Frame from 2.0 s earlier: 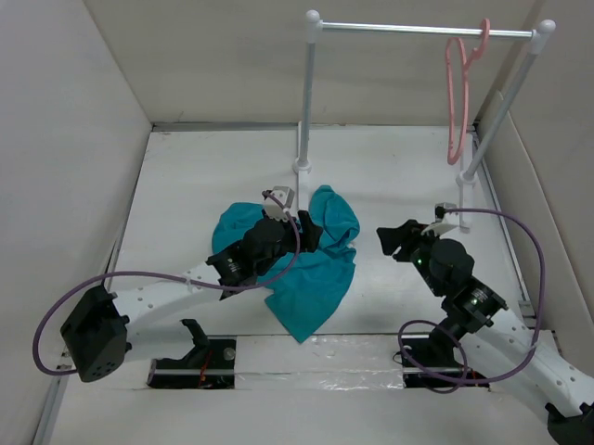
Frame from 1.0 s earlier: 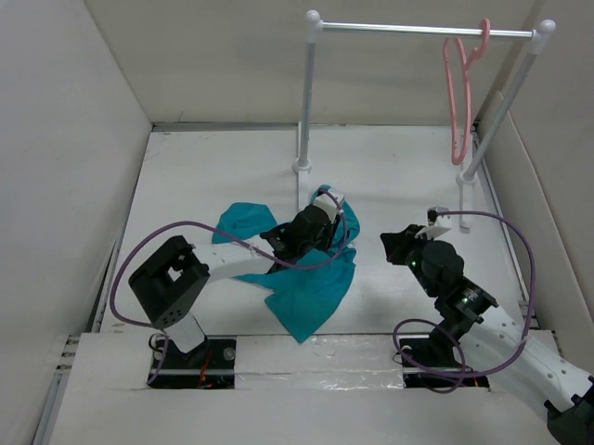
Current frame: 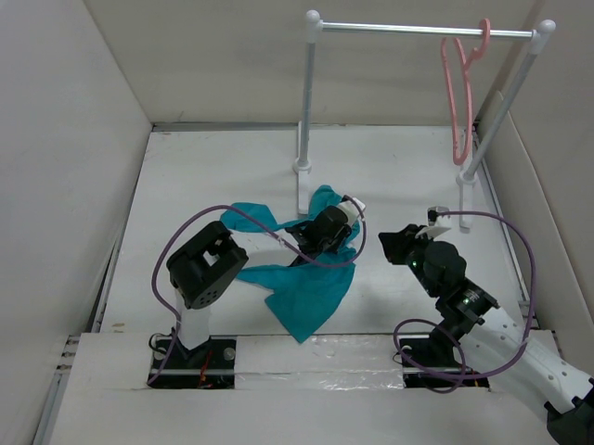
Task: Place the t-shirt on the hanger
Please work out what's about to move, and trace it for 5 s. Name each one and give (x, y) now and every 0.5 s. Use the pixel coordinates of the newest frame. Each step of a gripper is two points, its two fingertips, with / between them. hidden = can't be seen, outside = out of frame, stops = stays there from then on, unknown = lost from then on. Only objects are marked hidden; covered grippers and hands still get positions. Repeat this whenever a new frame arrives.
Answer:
teal t-shirt: (292, 259) (292, 259) (292, 259) (293, 248) stops
pink plastic hanger: (462, 91) (463, 92) (462, 91) (463, 95) (462, 90) (462, 90) (462, 90) (463, 95) (461, 91) (463, 90) (476, 75)
robot's left gripper: (336, 234)/(338, 235) (334, 218)/(334, 218) (329, 218)/(329, 218) (315, 199)/(315, 199) (326, 208)/(326, 208) (333, 209)/(333, 209) (333, 217)/(333, 217) stops
robot's right gripper: (381, 231)/(383, 231) (350, 240)/(369, 241) (339, 228)/(345, 228) (350, 191)/(350, 191) (365, 203)/(366, 203) (379, 177)/(379, 177) (455, 73)/(486, 85) (480, 82)/(506, 90) (462, 94)/(474, 97) (462, 100)/(465, 101) (473, 93)/(475, 94)

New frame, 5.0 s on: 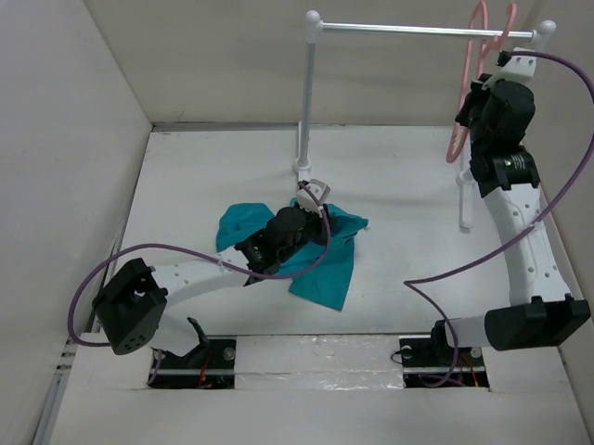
teal t-shirt: (296, 248) (296, 248) (296, 247) (299, 241) (299, 240) (298, 238) (294, 228) (293, 215) (289, 210) stops
pink plastic hanger: (476, 75) (451, 95) (385, 184) (374, 228) (369, 231) (353, 228) (321, 209) (309, 191) (310, 188) (306, 190) (301, 186)
robot's left gripper: (335, 218)/(335, 218) (334, 218)/(334, 218) (327, 204)/(327, 204) (311, 174)/(311, 174) (313, 176)/(313, 176) (322, 170)/(322, 170) (332, 189)/(332, 189) (322, 195)/(331, 201) (278, 159)/(292, 159) (300, 158)/(315, 156) (306, 164)/(314, 162)
robot's right gripper: (473, 93)/(475, 94) (450, 117)/(453, 117) (397, 200)/(399, 200) (388, 241)/(390, 241) (389, 248)/(391, 248) (367, 245)/(369, 245) (333, 225)/(334, 225) (322, 211)/(324, 211) (327, 212)/(328, 211) (322, 215)/(323, 215) (314, 213)/(315, 212)

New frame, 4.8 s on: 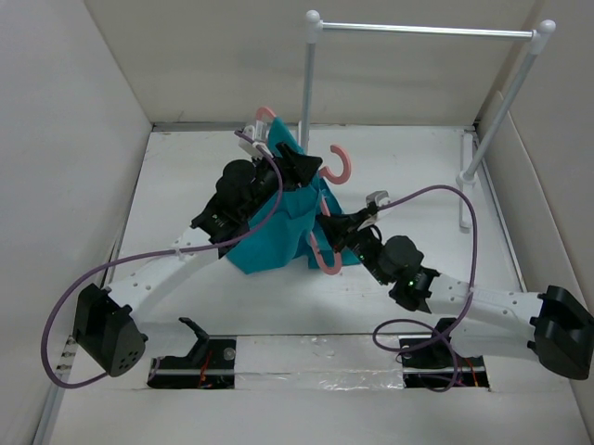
teal t-shirt: (287, 211) (284, 212) (284, 214) (283, 216) (283, 218) (280, 216) (275, 212) (277, 226) (283, 253) (286, 253) (293, 252)
pink plastic hanger: (303, 188) (296, 183) (292, 184) (288, 185) (284, 186) (284, 181) (283, 173) (289, 201) (302, 252) (293, 253) (295, 247)
robot's left gripper: (306, 160)/(318, 159) (302, 163)/(309, 161) (302, 164)/(305, 163) (294, 174)/(297, 174) (289, 173)/(291, 172) (293, 174)/(295, 173) (287, 157)/(289, 156) (282, 145)/(284, 143) (273, 119)/(273, 119) (272, 173)/(272, 173) (256, 253)/(258, 251)
robot's right gripper: (317, 214)/(319, 213) (307, 210)/(308, 209) (302, 211)/(303, 211) (296, 216)/(308, 210) (335, 219)/(336, 218) (322, 235)/(330, 230) (308, 250)/(308, 250) (308, 275)/(308, 275) (305, 329)/(305, 329) (311, 313)/(311, 313) (325, 292)/(325, 292)

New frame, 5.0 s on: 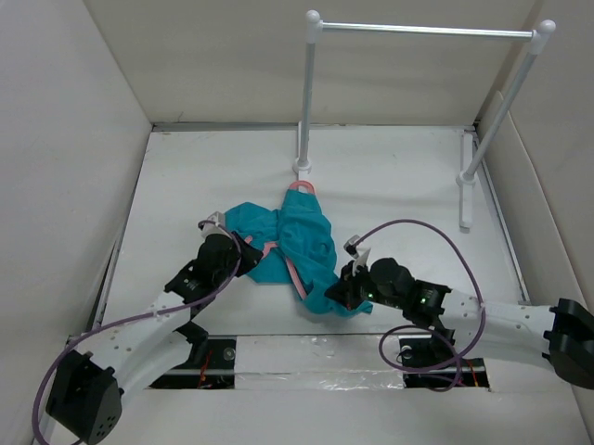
teal t-shirt: (293, 252) (293, 252) (292, 251) (293, 251) (294, 251) (293, 254) (294, 257) (296, 259) (308, 271) (314, 277) (314, 277)
pink plastic hanger: (295, 247) (296, 246) (296, 246) (297, 246) (298, 247) (297, 248) (300, 249) (303, 250) (318, 257) (324, 261) (324, 261)
robot's left gripper: (256, 253)/(258, 252) (243, 259)/(248, 253) (248, 256)/(253, 252) (258, 255)/(262, 251) (269, 261)/(273, 257) (279, 261)/(281, 259) (286, 271)/(288, 270) (299, 280)/(299, 280) (318, 283)/(318, 282) (308, 284)/(319, 280) (271, 234)/(271, 234)
robot's right gripper: (325, 292)/(325, 292) (328, 291)/(328, 291) (328, 291)/(328, 291) (325, 292)/(325, 292) (320, 307)/(320, 307) (302, 300)/(308, 294) (305, 307)/(315, 298) (308, 309)/(308, 309) (305, 301)/(305, 301) (320, 283)/(321, 283) (307, 264)/(314, 259)

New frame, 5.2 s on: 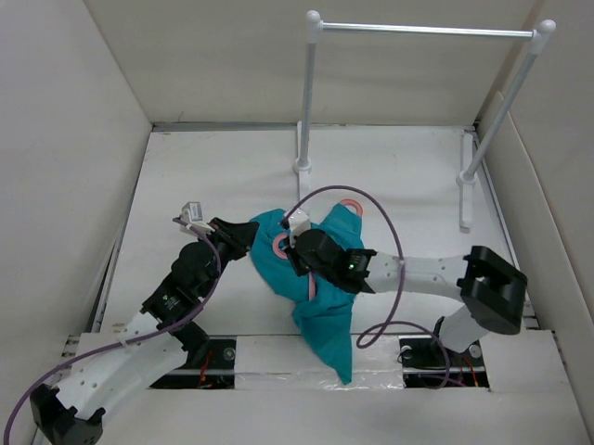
teal t-shirt: (314, 277) (314, 277) (314, 277) (313, 282) (313, 281) (314, 277) (314, 276) (311, 276) (307, 274) (299, 269) (295, 266)
pink plastic hanger: (324, 261) (324, 261) (324, 261) (325, 268) (326, 258) (328, 248) (326, 244) (320, 243) (312, 239) (293, 232) (284, 227)
robot's left gripper: (254, 223)/(255, 223) (254, 227)/(256, 226) (248, 225)/(250, 224) (246, 224)/(248, 223) (251, 218)/(256, 215) (270, 204)/(280, 201) (295, 201)/(307, 199) (294, 208)/(307, 204) (302, 208)/(308, 205) (288, 208)/(290, 207) (283, 202)/(284, 201)
robot's right gripper: (289, 252)/(289, 252) (268, 250)/(275, 245) (275, 249)/(284, 245) (280, 252)/(285, 249) (288, 236)/(293, 233) (316, 230)/(316, 225) (325, 237)/(323, 231) (318, 231)/(316, 226) (308, 222)/(306, 218) (306, 223)/(304, 219) (285, 221)/(293, 205)

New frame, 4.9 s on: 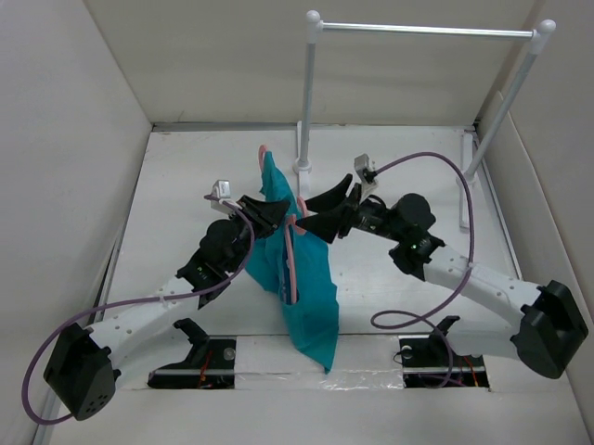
teal t-shirt: (295, 266) (292, 264) (291, 262) (293, 262) (296, 261) (304, 259) (311, 259) (318, 261) (318, 257) (313, 248) (320, 222)
pink plastic hanger: (284, 227) (282, 225) (281, 224) (282, 224) (287, 223) (306, 222) (320, 221) (328, 222) (331, 217) (331, 209) (338, 175)
robot's left gripper: (283, 202)/(285, 201) (279, 207)/(280, 206) (276, 201)/(277, 200) (277, 201)/(278, 199) (278, 202)/(279, 200) (270, 190)/(281, 186) (265, 182)/(279, 181) (282, 178)/(292, 179) (290, 175)/(290, 175) (274, 153)/(274, 153) (260, 113)/(260, 113)
robot's right gripper: (296, 219)/(300, 203) (277, 216)/(292, 210) (287, 216)/(307, 212) (287, 212)/(305, 207) (298, 207)/(300, 207) (328, 184)/(330, 184) (333, 193)/(335, 192) (337, 195)/(339, 194) (343, 192)/(344, 191) (345, 193)/(347, 192) (363, 183)/(364, 182)

